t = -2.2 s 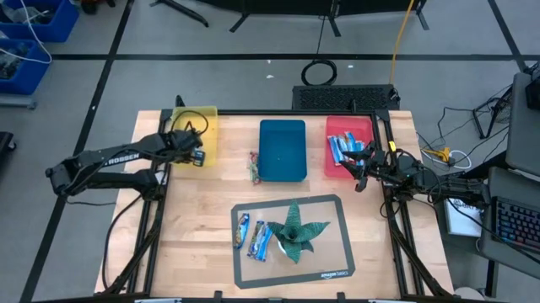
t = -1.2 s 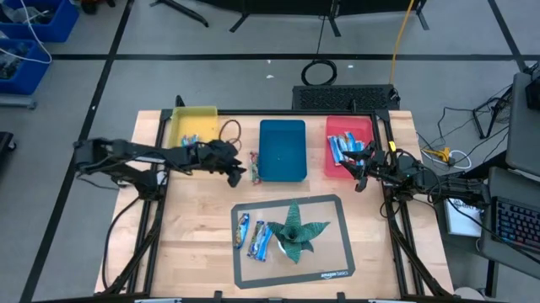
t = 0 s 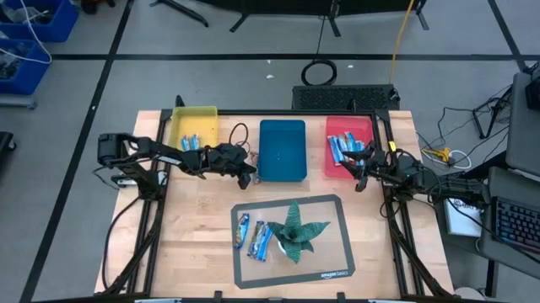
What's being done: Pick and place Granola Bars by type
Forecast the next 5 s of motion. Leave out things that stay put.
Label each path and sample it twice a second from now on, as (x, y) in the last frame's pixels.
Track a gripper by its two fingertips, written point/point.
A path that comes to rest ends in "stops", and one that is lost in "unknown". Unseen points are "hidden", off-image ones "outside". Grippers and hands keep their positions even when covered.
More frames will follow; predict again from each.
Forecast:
red and green granola bar: (254, 167) (250, 166) (242, 165) hidden hidden hidden hidden hidden (209, 139) (208, 143) (207, 147)
robot's left gripper: (256, 170)/(256, 170) (253, 175)/(253, 175) (238, 172)/(238, 172) (243, 175)/(245, 177) (239, 167)/(244, 171) (233, 164)/(239, 167) (234, 167)/(240, 170) (241, 166)/(241, 166) (216, 145)/(216, 145) (201, 141)/(201, 141) (206, 149)/(207, 149)

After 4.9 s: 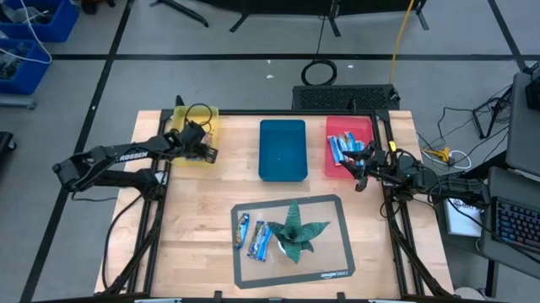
blue and white granola bar: (241, 231) (241, 231) (241, 231) (241, 231) (241, 231) (242, 229) (244, 227) (253, 196) (265, 155) (269, 151) (269, 151)
robot's left gripper: (206, 149)/(207, 149) (205, 149)/(209, 151) (219, 143)/(222, 146) (232, 197)/(233, 202) (241, 216)/(244, 221) (240, 216)/(243, 221) (242, 215)/(242, 216) (254, 179)/(254, 179) (270, 137)/(270, 137) (273, 142)/(274, 145) (266, 159)/(266, 168)

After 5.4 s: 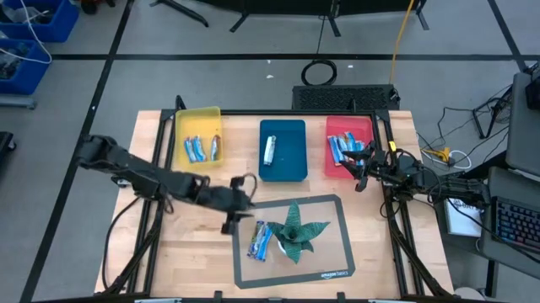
dark blue granola bar: (256, 239) (256, 239) (256, 240) (256, 240) (256, 240) (256, 240) (255, 240) (255, 240) (255, 240) (256, 241) (257, 226)
robot's left gripper: (255, 205)/(254, 214) (255, 219)/(257, 224) (255, 227)/(256, 232) (254, 226)/(255, 230) (253, 228)/(254, 232) (258, 232)/(258, 233) (259, 222)/(259, 222) (252, 231)/(253, 236) (252, 226)/(255, 234) (258, 233)/(260, 239) (259, 232)/(259, 233)

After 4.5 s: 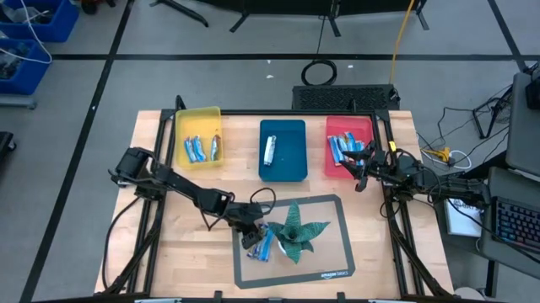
dark blue granola bar: (256, 241) (257, 226) (261, 185) (269, 169) (278, 153) (283, 143) stops
robot's left gripper: (258, 233)/(260, 239) (259, 232)/(259, 233) (261, 179)/(261, 179) (273, 145)/(273, 145) (278, 149)/(280, 155) (272, 184)/(270, 194) (261, 226)/(260, 236) (264, 235)/(265, 242) (261, 231)/(265, 236) (269, 242)/(271, 248) (269, 242)/(271, 247)

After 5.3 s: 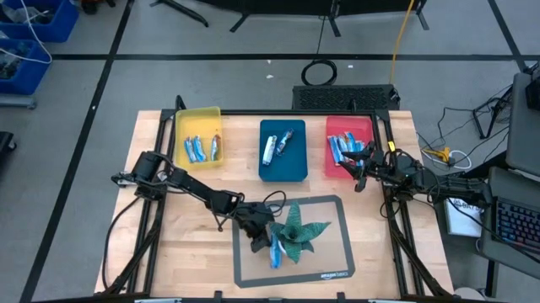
bright blue granola bar: (275, 250) (270, 242) (272, 244) (273, 245) (275, 246) (265, 227) (274, 167) (282, 161) (288, 159) (292, 161) (294, 162)
robot's left gripper: (270, 243)/(270, 244) (267, 234)/(267, 234) (268, 230)/(268, 232) (273, 233)/(276, 241) (275, 235)/(276, 236) (266, 219)/(266, 219) (270, 162)/(270, 162) (275, 140)/(275, 140) (287, 151)/(287, 153) (260, 134)/(263, 140) (229, 147)/(230, 154)

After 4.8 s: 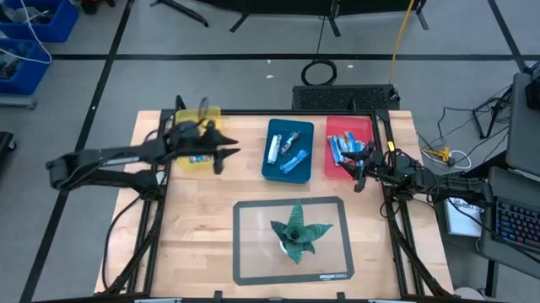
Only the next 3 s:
robot's left gripper: (239, 142)/(241, 149) (219, 150)/(221, 157) (214, 148)/(217, 154) (215, 158)/(218, 165) (218, 169)/(220, 176) stops

